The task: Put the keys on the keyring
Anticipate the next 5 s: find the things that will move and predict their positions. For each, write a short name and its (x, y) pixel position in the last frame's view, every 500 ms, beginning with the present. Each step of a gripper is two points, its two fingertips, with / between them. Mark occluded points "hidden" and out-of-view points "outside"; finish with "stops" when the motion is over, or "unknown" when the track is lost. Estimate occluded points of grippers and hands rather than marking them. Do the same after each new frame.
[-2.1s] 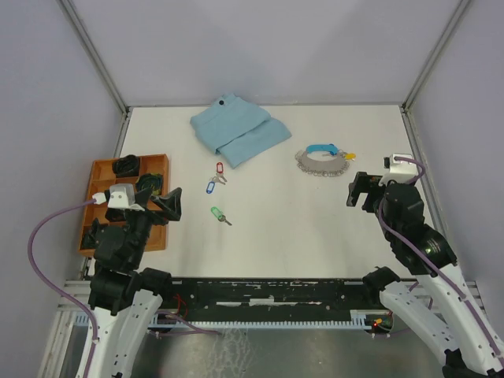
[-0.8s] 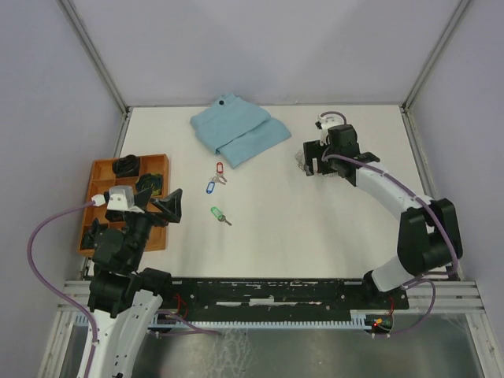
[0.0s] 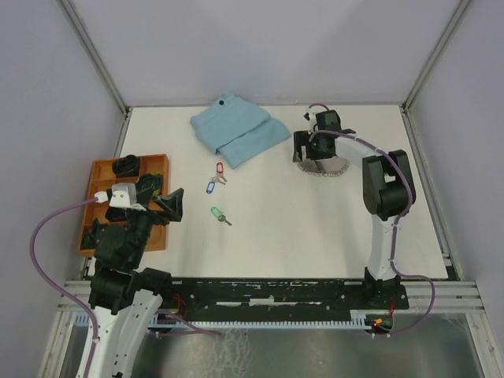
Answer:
large metal keyring with blue handle: (323, 161) (315, 170) (302, 188) (298, 197) (297, 196) (291, 198) (280, 205) (279, 206) (278, 207) (277, 209) (276, 211)
robot's left gripper: (154, 187)/(181, 187) (156, 187)/(182, 188) (164, 187)/(189, 189) (188, 190)/(208, 193) (215, 199)/(230, 200) (232, 206)/(247, 208) (234, 208)/(249, 210) (236, 202)/(252, 203) (249, 205)/(257, 206) (250, 207)/(259, 209) (249, 201)/(261, 204)
robot's right gripper: (296, 160)/(315, 157) (291, 166)/(306, 164) (272, 204)/(286, 197) (291, 187)/(308, 181) (309, 181)/(326, 181) (305, 181)/(314, 181) (295, 194)/(295, 194) (294, 191)/(299, 191) (288, 183)/(295, 182) (287, 184)/(291, 183) (285, 180)/(289, 179)

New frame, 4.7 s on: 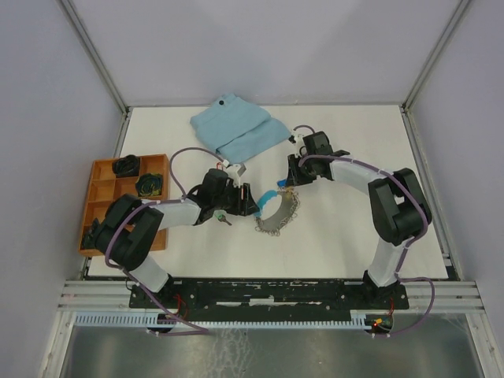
large metal keyring with blue handle: (276, 209) (275, 213) (276, 215) (278, 216) (277, 216) (278, 218) (278, 223) (274, 226) (268, 224) stops
robot's left gripper: (248, 207)/(259, 209) (252, 199)/(263, 204) (261, 199)/(269, 206) (266, 198)/(272, 205) (265, 193)/(270, 202) (272, 207)/(273, 210) (274, 212)/(274, 212) (270, 217)/(270, 217) (262, 215)/(262, 215) stops
robot's right gripper: (288, 184)/(292, 183) (284, 181)/(288, 179) (284, 182)/(288, 180) (284, 182)/(288, 180) (284, 182)/(288, 179) (283, 182)/(287, 180) (282, 183)/(286, 181) (286, 178)/(301, 167) (287, 194)/(300, 180) (285, 215)/(291, 205) (281, 218)/(285, 210)

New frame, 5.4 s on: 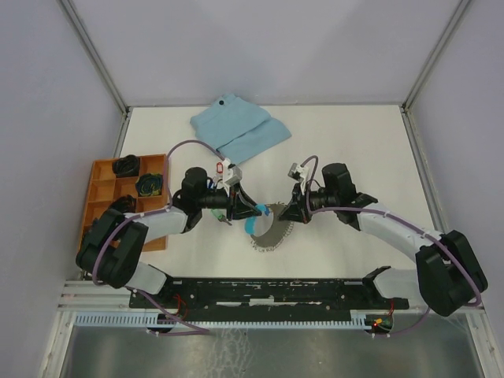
large metal keyring with blue handle: (269, 226) (276, 216) (273, 212) (266, 210) (264, 207) (265, 204) (264, 207) (260, 204) (257, 202) stops
robot's left gripper: (261, 209)/(261, 212) (245, 193)/(253, 199) (248, 204)/(252, 197) (253, 208)/(253, 195) (258, 200)/(256, 190) (261, 195)/(259, 189) (263, 197)/(262, 192) (262, 193)/(261, 188) stops
robot's right gripper: (279, 216)/(279, 216) (285, 206)/(285, 206) (279, 204)/(279, 204) (272, 205)/(272, 205) (266, 207)/(266, 207) (266, 220)/(273, 210) (274, 221)/(285, 207) (269, 222)/(279, 213) (262, 216)/(267, 214) (259, 218)/(263, 216) (258, 218)/(260, 216)

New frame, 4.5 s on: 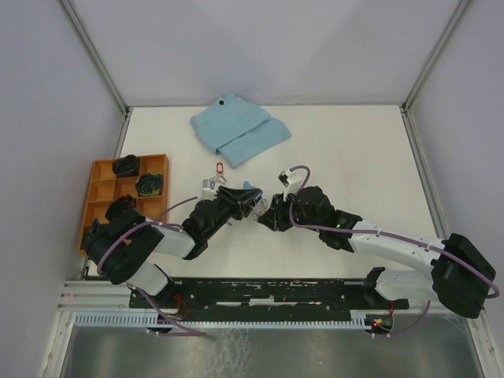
large metal keyring with blue handle: (255, 202) (254, 201) (256, 201) (262, 206) (268, 212) (267, 214) (267, 215) (268, 215) (269, 214) (274, 215) (277, 214)
robot's left gripper: (260, 194)/(259, 189) (260, 194)/(259, 189) (260, 194)/(259, 189) (259, 199)/(260, 193) (245, 195)/(254, 194) (255, 195)/(265, 206) (273, 199)/(277, 212) (278, 206)/(279, 210) (269, 218)/(270, 224) (263, 211)/(268, 222) (269, 214)/(273, 223)
robot's right gripper: (259, 218)/(263, 216) (258, 217)/(260, 216) (264, 213)/(264, 213) (275, 207)/(275, 207) (281, 198)/(281, 198) (279, 199)/(279, 199) (278, 200)/(278, 200) (278, 199)/(278, 199) (278, 197)/(278, 197) (275, 197)/(275, 197) (273, 198)/(273, 198)

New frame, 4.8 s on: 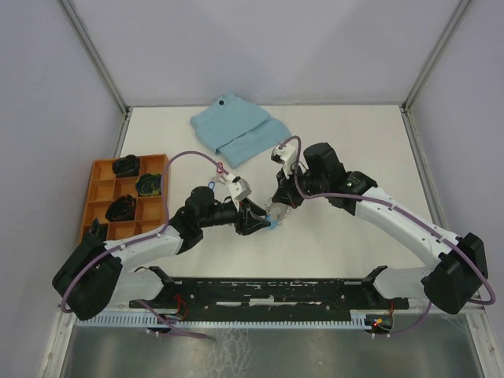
large metal keyring with blue handle: (277, 214) (275, 214) (274, 215) (273, 214) (275, 212) (274, 212) (272, 214) (272, 216) (270, 218) stops
robot's left gripper: (267, 214)/(270, 223) (266, 212)/(272, 221) (255, 206)/(264, 219) (263, 195)/(269, 207) (269, 217)/(270, 224) (261, 210)/(263, 219) (261, 202)/(264, 214) (245, 181)/(254, 197) (250, 191)/(259, 211) (258, 202)/(262, 216) (262, 205)/(263, 213)
robot's right gripper: (273, 198)/(273, 198) (274, 198)/(274, 198) (274, 195)/(274, 195) (274, 199)/(274, 199) (276, 197)/(276, 197) (276, 199)/(276, 199) (273, 204)/(273, 204) (272, 204)/(272, 204) (268, 204)/(268, 204) stops

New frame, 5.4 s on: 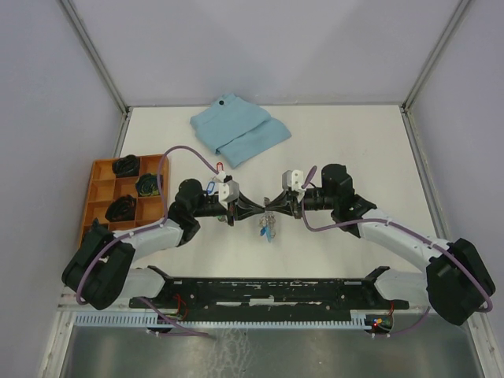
large metal keyring with blue handle: (268, 221) (262, 222) (268, 217) (267, 217) (267, 217) (268, 217) (268, 216) (268, 213) (259, 213) (262, 213) (264, 214)
robot's left gripper: (265, 210)/(265, 210) (263, 206)/(263, 206) (262, 205)/(262, 205) (261, 204)/(261, 204) (260, 207)/(260, 207) (261, 207)/(261, 207) (261, 206)/(261, 206) (249, 200)/(253, 209) (254, 193)/(257, 204) (257, 196)/(259, 204) (260, 199)/(261, 205)
robot's right gripper: (266, 207)/(266, 207) (271, 206)/(273, 195) (279, 202)/(290, 174) (274, 214)/(277, 192) (268, 208)/(268, 200) (264, 205)/(264, 197) (264, 201)/(264, 201) (265, 199)/(265, 199) stops

